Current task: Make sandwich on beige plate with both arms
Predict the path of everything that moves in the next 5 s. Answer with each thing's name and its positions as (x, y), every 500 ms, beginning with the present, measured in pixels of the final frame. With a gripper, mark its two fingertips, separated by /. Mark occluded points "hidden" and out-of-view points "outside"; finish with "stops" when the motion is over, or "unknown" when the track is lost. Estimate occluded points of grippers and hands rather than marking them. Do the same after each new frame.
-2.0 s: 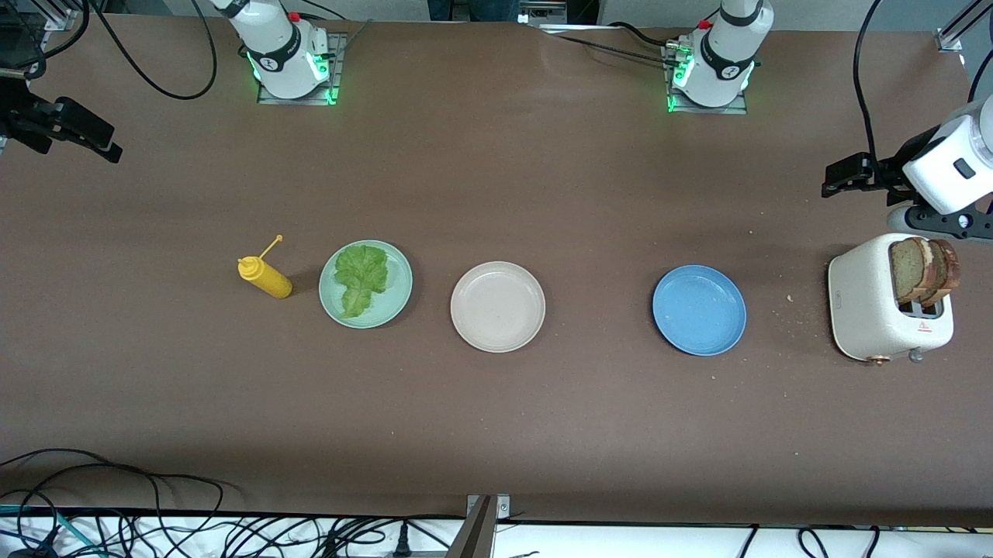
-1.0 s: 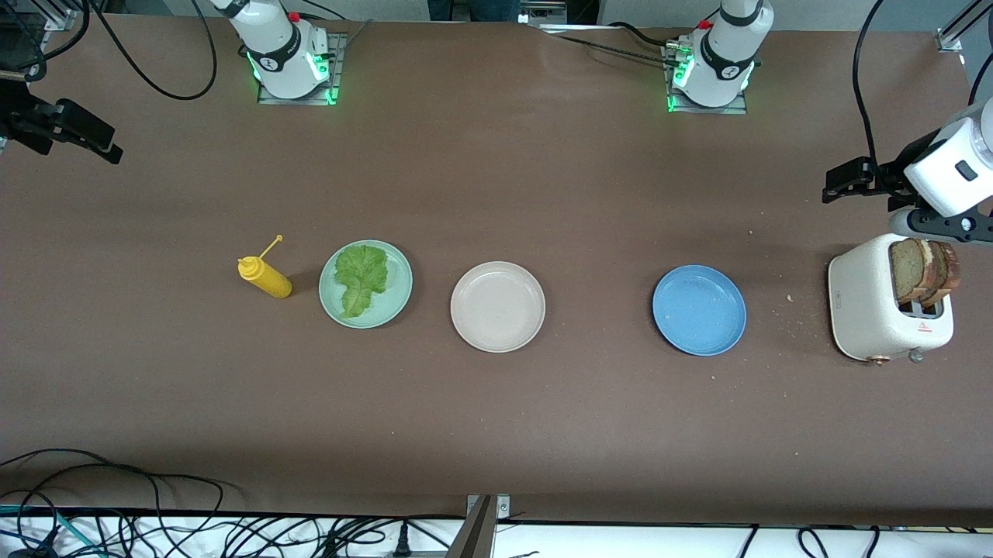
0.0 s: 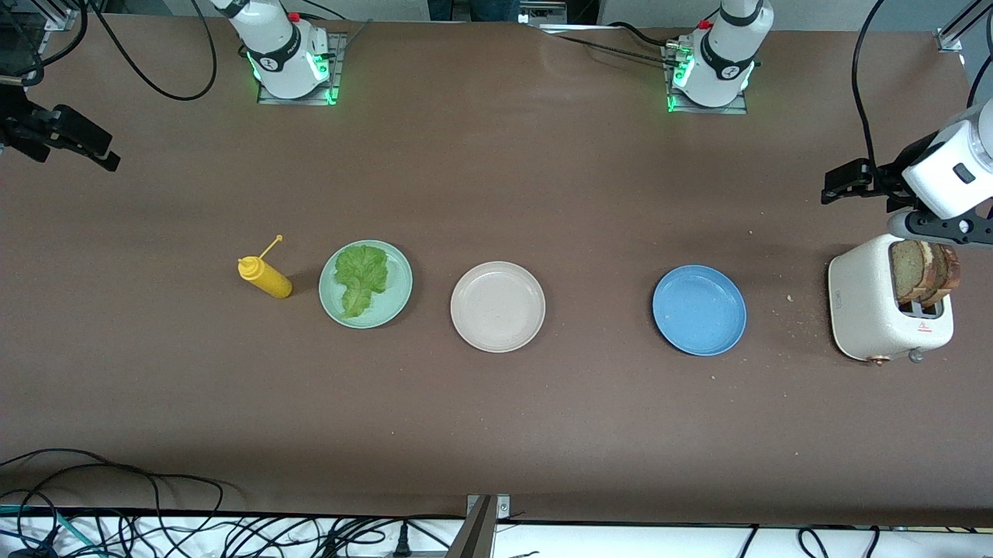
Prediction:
robot's left gripper: (825, 197)/(886, 205) (824, 198)/(885, 206) (824, 198)/(884, 207) (823, 199)/(884, 207) (823, 199)/(883, 207) (823, 199)/(883, 207) (823, 199)/(883, 208) (822, 200)/(882, 208) (822, 200)/(882, 208) (822, 200)/(882, 208) (854, 213)/(914, 220)
robot's right gripper: (49, 157)/(114, 166) (57, 177)/(120, 186) (67, 197)/(128, 206) (81, 201)/(141, 209) (90, 194)/(150, 202) (92, 192)/(151, 200) (93, 194)/(152, 202) stops

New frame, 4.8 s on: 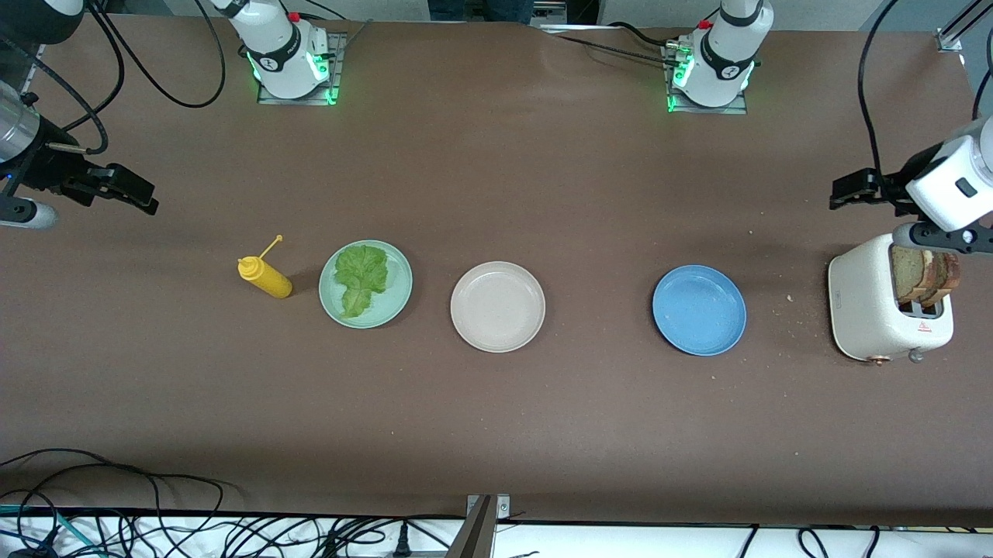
light brown bread slice: (911, 271) (911, 271) (911, 271) (911, 271) (911, 271) (911, 271) (911, 271) (911, 271) (903, 272) (888, 273) (889, 271)
robot's left gripper: (835, 203)/(896, 210) (887, 243)/(945, 250) (885, 277)/(939, 284) (906, 301)/(963, 306) (904, 302)/(960, 307) (900, 296)/(954, 300) (893, 288)/(945, 293) (884, 280)/(935, 285) (885, 272)/(931, 279) (868, 257)/(883, 260) (874, 255)/(879, 257)

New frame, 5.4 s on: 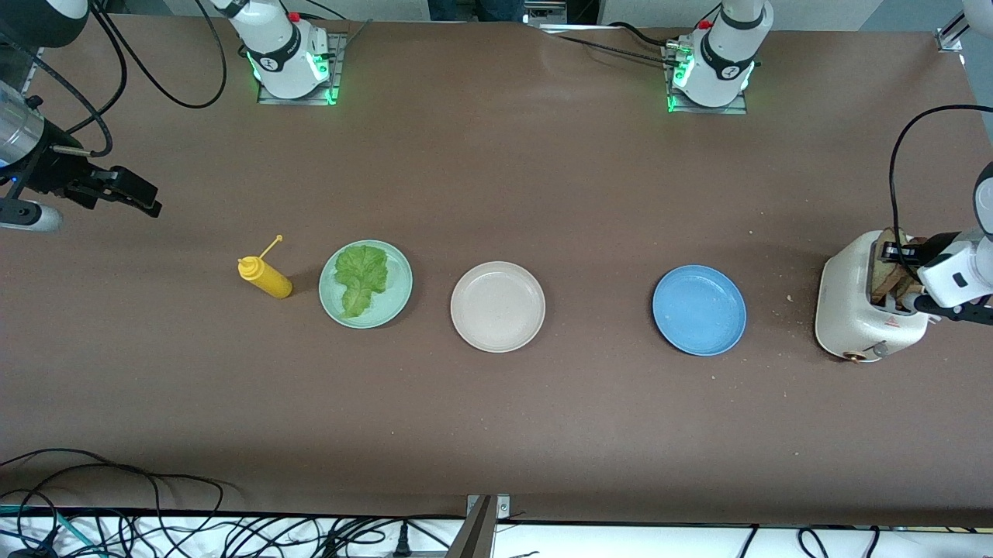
light brown bread slice: (891, 270) (897, 267) (824, 268) (736, 268) (606, 265) (525, 273) (496, 295) (485, 298) (492, 306) (502, 311) (507, 313)
robot's left gripper: (883, 256)/(889, 257) (898, 256)/(903, 257) (892, 254)/(897, 256) (732, 256)/(736, 257) (589, 244)/(592, 245) (522, 277)/(525, 278) (498, 293)/(501, 294) (493, 291)/(496, 291) (487, 305)/(501, 308) (514, 311)/(541, 316) (628, 310)/(651, 315)
robot's right gripper: (96, 204)/(155, 212) (96, 205)/(155, 213) (96, 204)/(155, 212) (99, 202)/(158, 210) (101, 202)/(160, 209) (101, 202)/(160, 209) (102, 202)/(161, 209) (102, 202)/(161, 209) (102, 202)/(161, 209) (105, 201)/(164, 208) (130, 204)/(188, 209)

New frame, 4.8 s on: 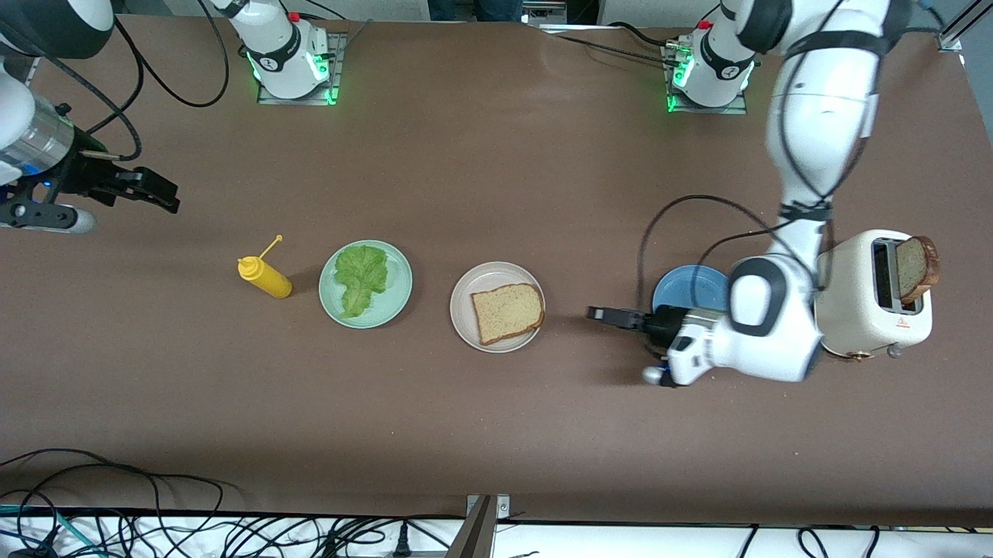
green lettuce leaf: (360, 277) (360, 277) (360, 277) (360, 277) (360, 277) (360, 277) (362, 278) (372, 288) (399, 298) (452, 311) (489, 309)
robot's left gripper: (585, 311)/(609, 315) (677, 308)/(706, 315) (765, 320)/(805, 329) (871, 338)/(927, 344) (901, 336)/(963, 342) (905, 336)/(968, 341) (910, 335)/(973, 340) stops
robot's right gripper: (114, 201)/(172, 208) (164, 214)/(217, 217) (231, 254)/(280, 252) (278, 275)/(322, 271) (311, 287)/(350, 283) (334, 292)/(366, 288) (350, 291)/(356, 290) (353, 297)/(355, 297) (379, 306)/(380, 307) (433, 318)/(435, 319) (473, 315)/(474, 316)

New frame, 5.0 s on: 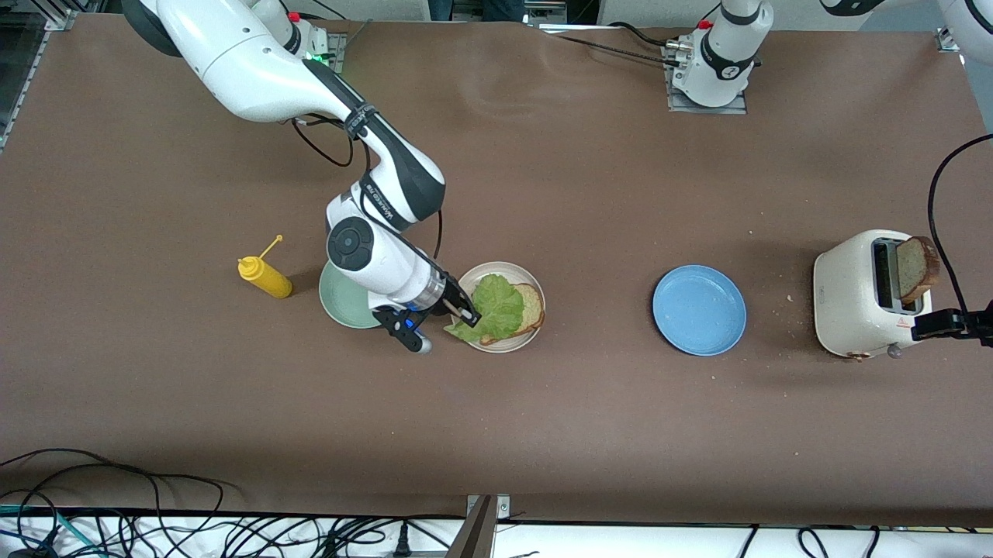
robot's right gripper: (474, 314)/(475, 315) (485, 310)/(486, 311) (478, 308)/(494, 322) (437, 311)/(468, 339) (339, 299)/(371, 332) (257, 285)/(283, 325) (208, 276)/(226, 317) (210, 273)/(223, 313) (231, 273)/(240, 312) (254, 270)/(259, 306) (257, 264)/(261, 297)

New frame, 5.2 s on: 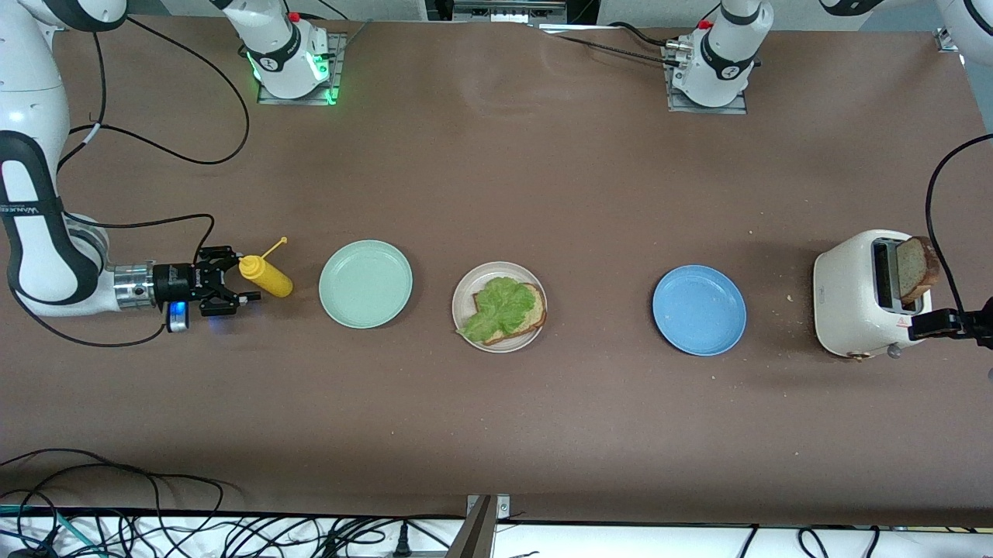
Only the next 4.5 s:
yellow mustard bottle: (265, 276) (265, 276) (267, 277) (281, 293) (297, 311) (353, 325) (400, 332) (430, 328) (447, 319) (434, 319)
robot's right gripper: (258, 260)/(261, 293) (271, 258)/(274, 287) (277, 270)/(278, 281) (266, 282)/(266, 286) (301, 309)/(301, 313) (356, 336)/(355, 341) (405, 335)/(405, 340) (436, 335)/(437, 339) (458, 323)/(459, 326) (438, 325)/(440, 328)

